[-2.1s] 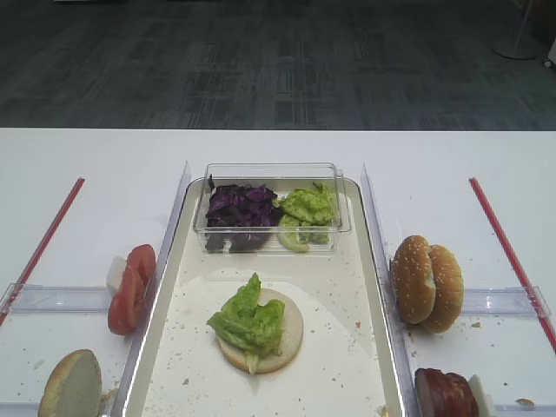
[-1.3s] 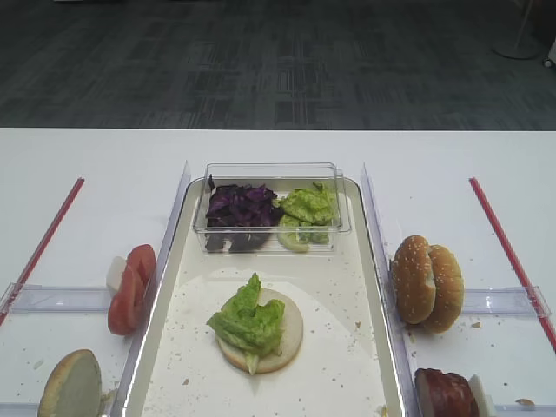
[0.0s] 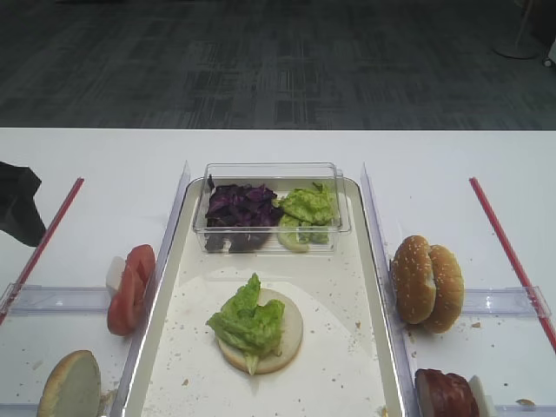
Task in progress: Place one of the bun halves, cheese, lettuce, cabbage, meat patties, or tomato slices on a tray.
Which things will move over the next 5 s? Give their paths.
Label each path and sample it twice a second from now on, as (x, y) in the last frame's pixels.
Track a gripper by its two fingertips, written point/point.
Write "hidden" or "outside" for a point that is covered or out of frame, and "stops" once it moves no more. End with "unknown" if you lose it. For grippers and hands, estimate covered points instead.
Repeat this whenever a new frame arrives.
robot's left gripper: outside/(27, 237) outside/(41, 233) (50, 244)/(94, 244) (111, 262)/(155, 264) (119, 272)/(160, 274) (131, 266)/(168, 266) (135, 275)/(172, 275) (141, 272)/(170, 271) (137, 271)/(158, 271) (129, 269)/(143, 270) (135, 267)/(139, 268)

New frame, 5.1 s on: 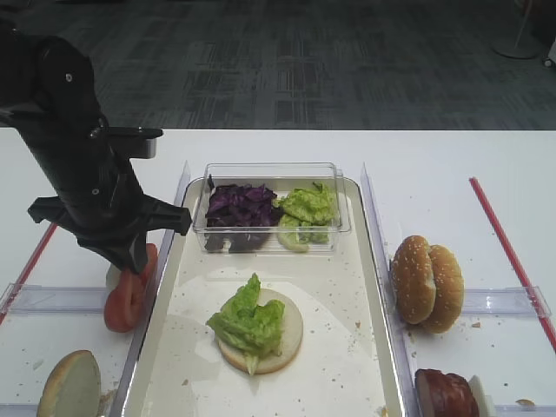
red tomato slice: (133, 283) (133, 273) (133, 263) (134, 255) (146, 252) (209, 266) (253, 257) (272, 269) (268, 297) (266, 312) (268, 324)
robot's left gripper: (135, 267)/(139, 268) (136, 267)/(138, 268) (135, 260)/(138, 260) (129, 231)/(132, 231) (145, 237)/(148, 237) (206, 253)/(208, 253) (253, 229)/(255, 228) (272, 255)/(274, 254) (263, 284)/(264, 283) (265, 292)/(266, 291) (266, 307)/(267, 306)

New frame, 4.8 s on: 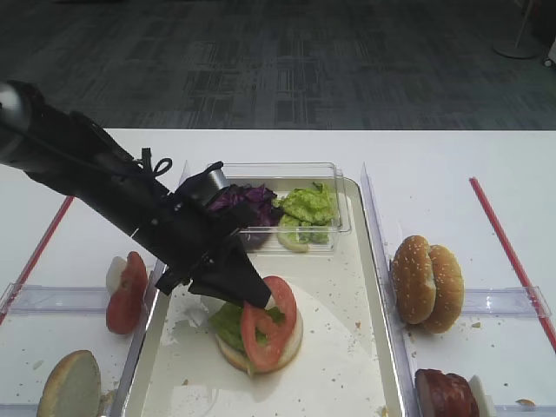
red tomato slice: (268, 322) (268, 326) (268, 328) (261, 322) (244, 307) (246, 311) (248, 313) (251, 312) (249, 311) stops
robot's left gripper: (265, 305)/(267, 304) (264, 310)/(266, 309) (261, 313)/(263, 312) (250, 306)/(255, 302) (230, 292)/(239, 285) (234, 306)/(245, 300) (234, 309)/(245, 303) (254, 321)/(268, 314) (251, 314)/(268, 308) (247, 309)/(273, 300) (250, 293)/(276, 284)

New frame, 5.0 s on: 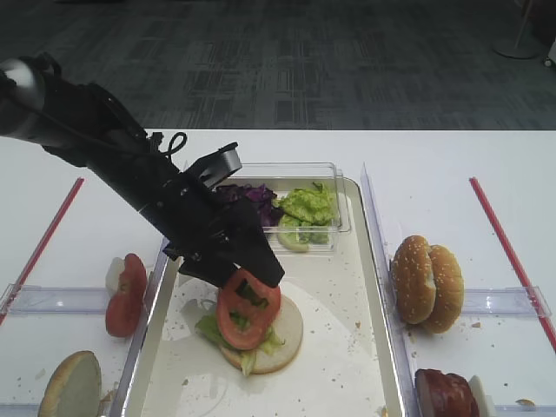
robot's left gripper: (249, 292)/(276, 283) (242, 271)/(270, 264) (242, 263)/(270, 256) (224, 244)/(254, 240) (148, 194)/(183, 202) (129, 191)/(165, 201) (69, 179)/(108, 187) (23, 175)/(65, 180) (4, 156)/(48, 159) outside/(12, 91) outside

